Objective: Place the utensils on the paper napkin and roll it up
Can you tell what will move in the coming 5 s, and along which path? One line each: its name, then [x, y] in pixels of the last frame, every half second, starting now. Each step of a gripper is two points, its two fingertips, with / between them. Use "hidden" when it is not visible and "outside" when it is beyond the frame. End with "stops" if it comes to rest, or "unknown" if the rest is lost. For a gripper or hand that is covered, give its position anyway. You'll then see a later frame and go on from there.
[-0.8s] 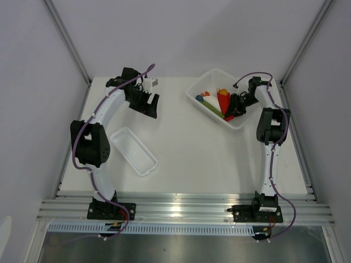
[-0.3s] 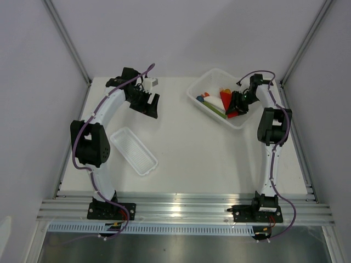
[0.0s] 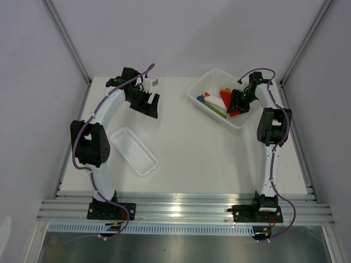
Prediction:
robot's left gripper: [145, 112]/[157, 117] [145, 111]/[157, 116] [146, 111]/[158, 116] [146, 111]/[158, 116] [146, 111]/[158, 116] [147, 111]/[158, 116] [146, 111]/[158, 116] [146, 112]/[158, 116] [146, 111]/[158, 116] [131, 108]/[145, 112] [120, 118]/[136, 121]
robot's right gripper: [228, 113]/[235, 115] [228, 111]/[240, 113] [228, 112]/[242, 113] [230, 105]/[246, 105] [238, 100]/[240, 100] [239, 107]/[239, 107] [240, 110]/[240, 110] [241, 109]/[241, 109] [243, 96]/[243, 96] [275, 95]/[293, 103] [278, 117]/[295, 128]

